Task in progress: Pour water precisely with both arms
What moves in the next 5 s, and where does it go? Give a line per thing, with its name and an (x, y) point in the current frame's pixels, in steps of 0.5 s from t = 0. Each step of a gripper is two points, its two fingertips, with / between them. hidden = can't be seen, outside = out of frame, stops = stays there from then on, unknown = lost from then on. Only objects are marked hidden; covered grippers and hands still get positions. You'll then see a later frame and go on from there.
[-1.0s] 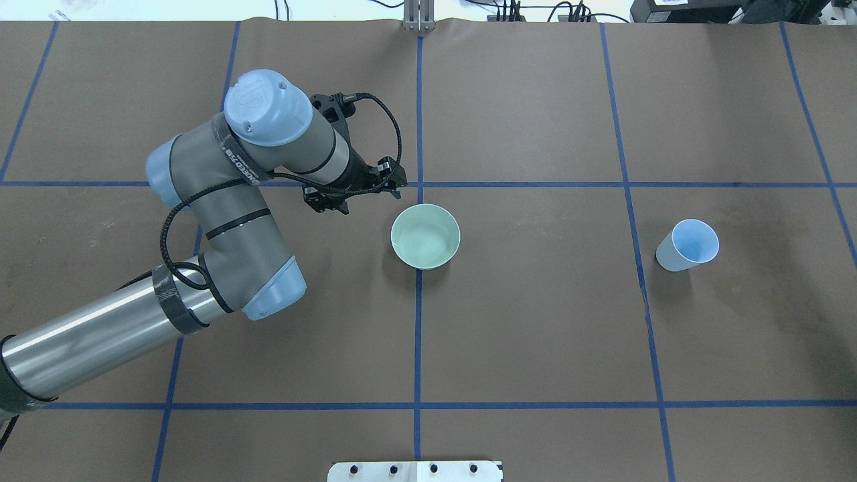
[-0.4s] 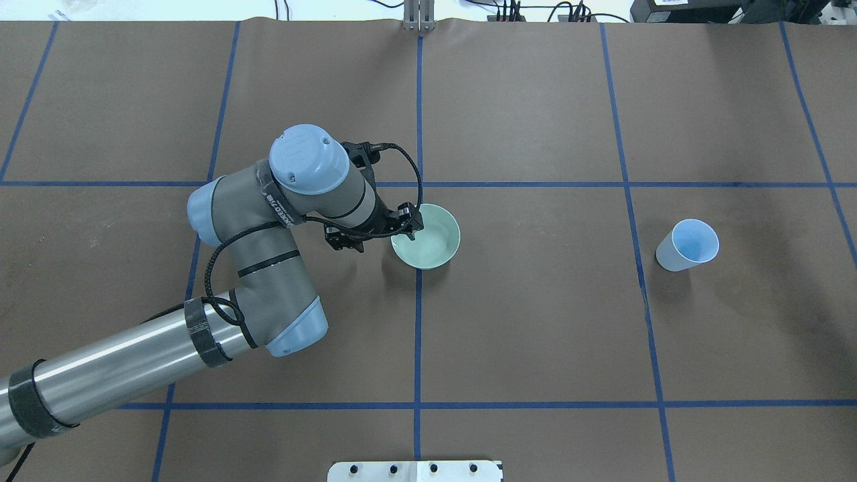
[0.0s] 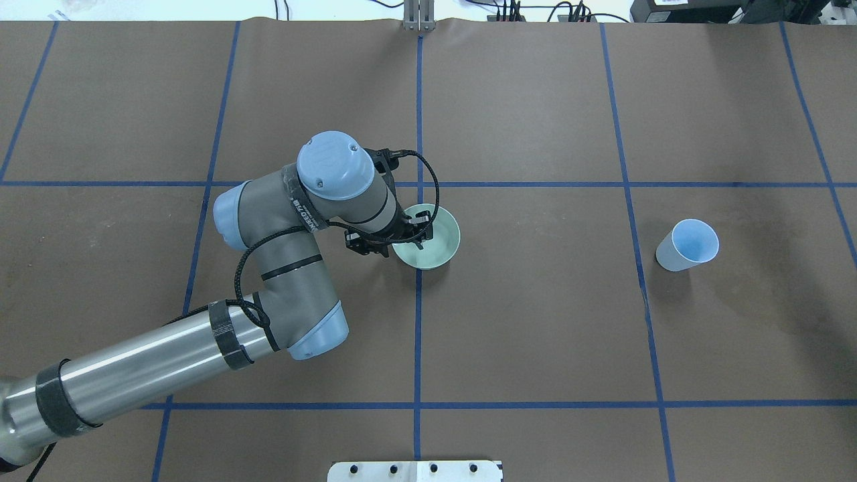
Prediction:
pale green bowl: (426, 237) (430, 230) (391, 199) (323, 180) (198, 204) (149, 229) (100, 255) (68, 253) stops
robot's left gripper: (382, 250)/(420, 242) (399, 239)/(400, 239) (388, 206)/(389, 206) (295, 182)/(296, 182) (162, 209)/(163, 209) (95, 252)/(96, 252) (65, 269)/(66, 269) (37, 257)/(38, 257) stops

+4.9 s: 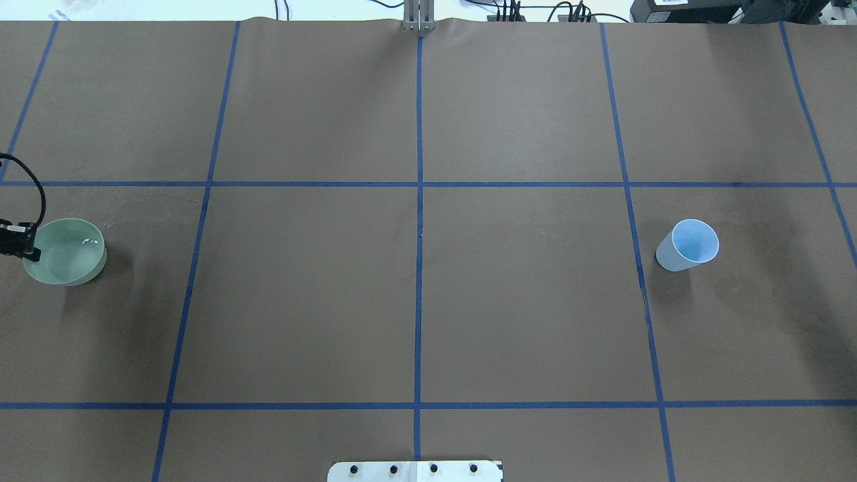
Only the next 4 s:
robot's left gripper: (34, 257)/(36, 256) (27, 258)/(41, 257) (21, 251)/(58, 247) (3, 217)/(60, 216) outside outside outside outside outside

